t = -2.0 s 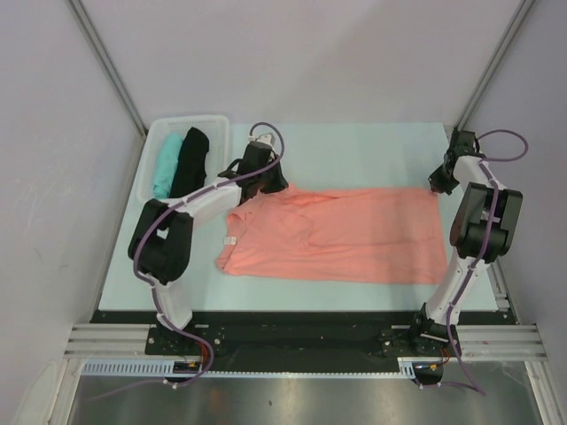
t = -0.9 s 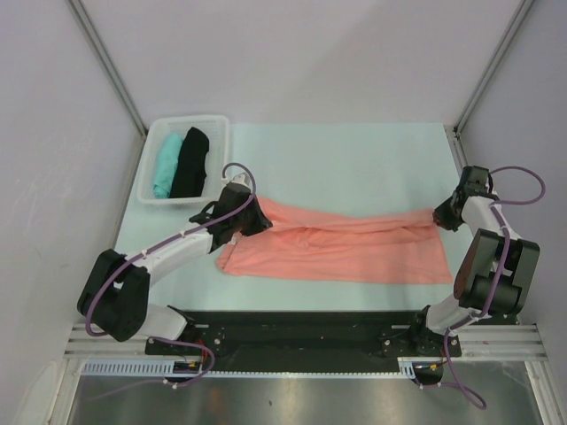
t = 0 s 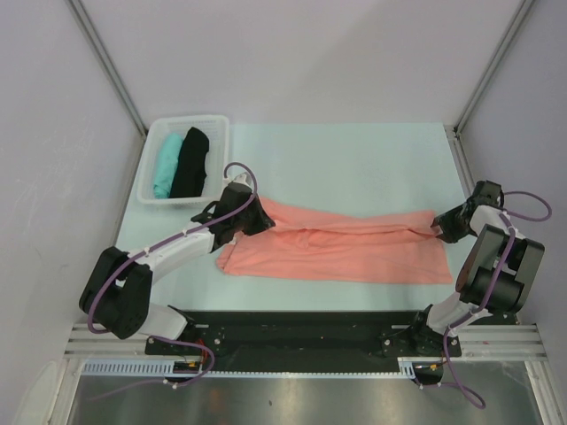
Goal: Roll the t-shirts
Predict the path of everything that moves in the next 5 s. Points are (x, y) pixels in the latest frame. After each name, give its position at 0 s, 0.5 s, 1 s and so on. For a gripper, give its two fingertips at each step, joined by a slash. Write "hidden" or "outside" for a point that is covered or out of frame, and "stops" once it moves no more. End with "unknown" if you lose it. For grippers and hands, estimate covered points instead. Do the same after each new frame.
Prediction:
salmon pink t-shirt: (335, 246) (335, 246) (335, 236) (335, 230) (335, 230) (335, 241) (333, 248) stops
robot's left gripper: (274, 224)/(274, 224) (274, 223)/(274, 223) (277, 191)/(277, 191) (280, 161)/(280, 161) (275, 163)/(275, 163) (269, 205)/(269, 205) (271, 239)/(271, 239) (269, 236)/(269, 236) (261, 240)/(271, 237) (233, 228)/(245, 223) (227, 237)/(238, 232)
robot's right gripper: (433, 226)/(438, 235) (434, 228)/(437, 234) (442, 213)/(442, 213) (439, 181)/(439, 181) (448, 189)/(448, 189) (450, 199)/(450, 199) (440, 247)/(440, 247) (446, 239)/(446, 239) (428, 222)/(436, 230) (306, 223)/(316, 224) (286, 250)/(297, 252)

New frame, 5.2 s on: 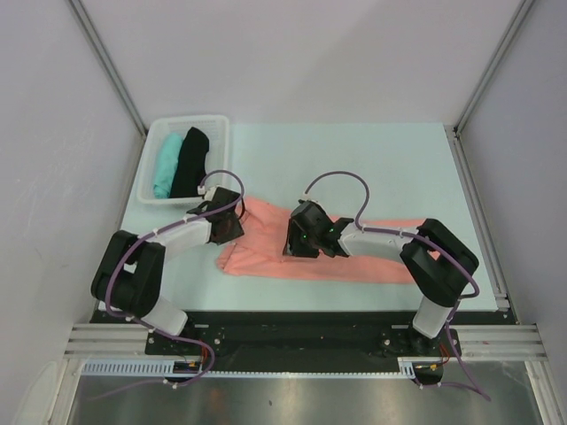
salmon pink t-shirt: (333, 248) (333, 248) (333, 248) (332, 248) (331, 248) (331, 248) (331, 248) (331, 248) (333, 246) (341, 239) (333, 207)
robot's left gripper: (228, 238)/(238, 234) (235, 233)/(235, 233) (235, 232)/(235, 232) (241, 248)/(241, 248) (241, 262)/(241, 262) (238, 259)/(247, 256) (235, 240)/(246, 234) (222, 241)/(239, 233) (230, 233)/(240, 231) (260, 201)/(260, 201) (266, 137)/(266, 137)
robot's right gripper: (285, 252)/(296, 253) (288, 252)/(288, 252) (290, 252)/(290, 252) (300, 247)/(300, 247) (303, 249)/(303, 249) (308, 246)/(313, 246) (319, 235)/(323, 235) (322, 235)/(327, 234) (329, 215)/(335, 215) (352, 199)/(358, 200) (374, 190)/(381, 193)

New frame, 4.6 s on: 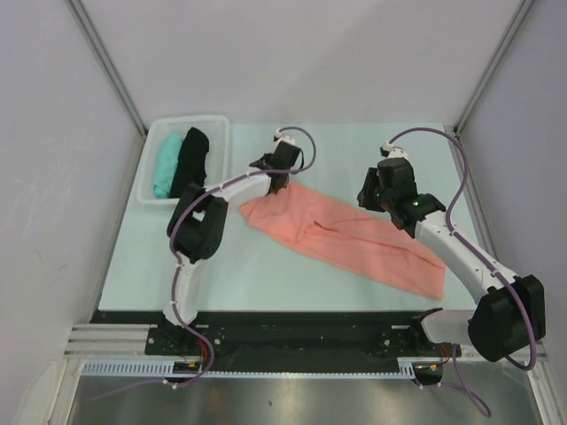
salmon pink t-shirt: (344, 236) (331, 202) (327, 201) (324, 200) (324, 200) (324, 200) (324, 200) (325, 204) (326, 208) stops
robot's left gripper: (269, 180)/(269, 180) (248, 132)/(265, 132) (274, 134)/(287, 133) (344, 244)/(354, 249) (381, 255)/(390, 263) (391, 271)/(400, 281) (393, 275)/(393, 275) (384, 294)/(385, 296) (375, 264)/(378, 266) (370, 252)/(370, 252) (373, 255)/(373, 255)
robot's right gripper: (359, 197)/(365, 198) (373, 191)/(383, 195) (412, 201)/(421, 208) (425, 224)/(431, 232) (423, 224)/(429, 231) (440, 212)/(446, 220) (434, 213)/(440, 221) (430, 225)/(436, 234) (409, 239)/(413, 242) (379, 245)/(380, 246) (388, 253)/(390, 254)

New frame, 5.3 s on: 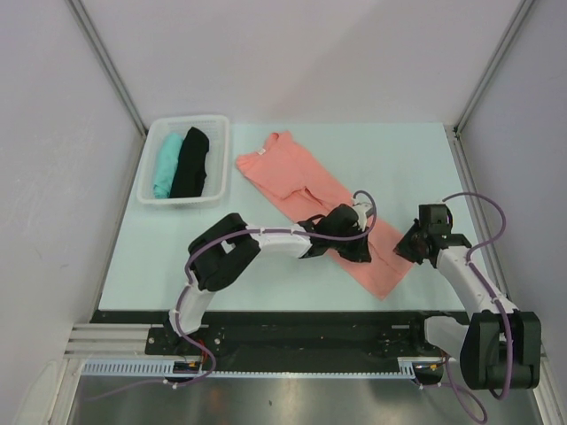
salmon pink t-shirt: (326, 210) (326, 210) (326, 210) (326, 210) (326, 210) (326, 210) (326, 210) (326, 210) (322, 205) (316, 199) (315, 199)
robot's left gripper: (371, 261)/(371, 261) (376, 282)/(381, 285) (389, 284)/(398, 292) (382, 288)/(391, 298) (384, 290)/(387, 293) (385, 291)/(386, 292) (379, 293)/(386, 300) (382, 296)/(382, 296) (369, 271)/(369, 271) (347, 254)/(347, 254) (341, 253)/(341, 253)
robot's right gripper: (395, 250)/(397, 252) (403, 264)/(404, 265) (423, 249)/(427, 255) (423, 248)/(427, 253) (425, 247)/(425, 247) (424, 241)/(428, 246) (420, 246)/(423, 250) (421, 248)/(421, 248) (414, 224)/(414, 224) (389, 208)/(389, 208) (383, 205)/(389, 209)

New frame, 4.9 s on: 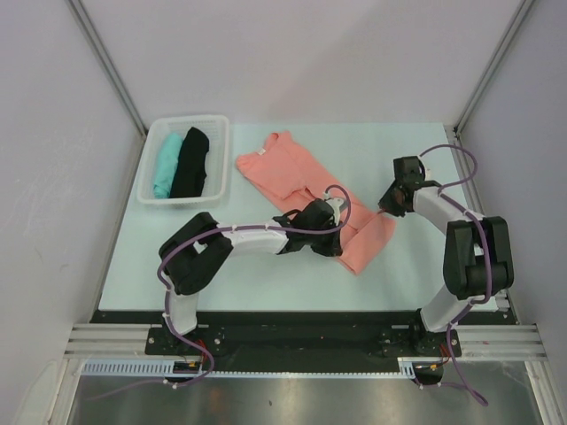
robot's left gripper: (341, 253)/(341, 253) (338, 252)/(338, 252) (335, 251)/(335, 251) (328, 251)/(332, 252) (363, 228)/(363, 228) (363, 242)/(363, 242) (362, 239)/(363, 240) (354, 265)/(354, 265) stops
robot's right gripper: (383, 207)/(386, 209) (383, 199)/(390, 203) (390, 225)/(392, 226) (395, 217)/(397, 219) (377, 219)/(379, 220) (375, 236)/(376, 236) (371, 232)/(372, 233) (371, 238)/(371, 238) (380, 226)/(381, 227) (382, 220)/(382, 221) (390, 216)/(391, 217)

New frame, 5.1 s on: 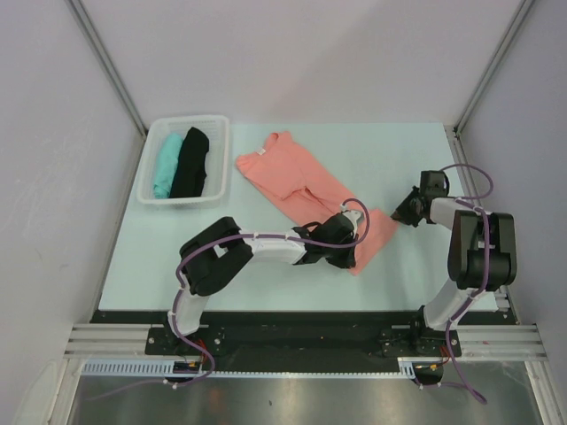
robot's left gripper: (355, 265)/(355, 265) (351, 267)/(358, 270) (355, 273)/(362, 278) (352, 270)/(358, 276) (352, 270)/(362, 280) (357, 272)/(357, 272) (366, 284)/(366, 284) (356, 279)/(356, 279) (350, 271)/(350, 271) (342, 268)/(342, 268) (351, 246)/(357, 249)
robot's right gripper: (393, 216)/(394, 217) (404, 207)/(410, 212) (396, 227)/(401, 232) (395, 225)/(399, 229) (395, 227)/(396, 228) (397, 228)/(397, 228) (409, 235)/(409, 235) (402, 226)/(402, 226) (389, 221)/(389, 221) stops

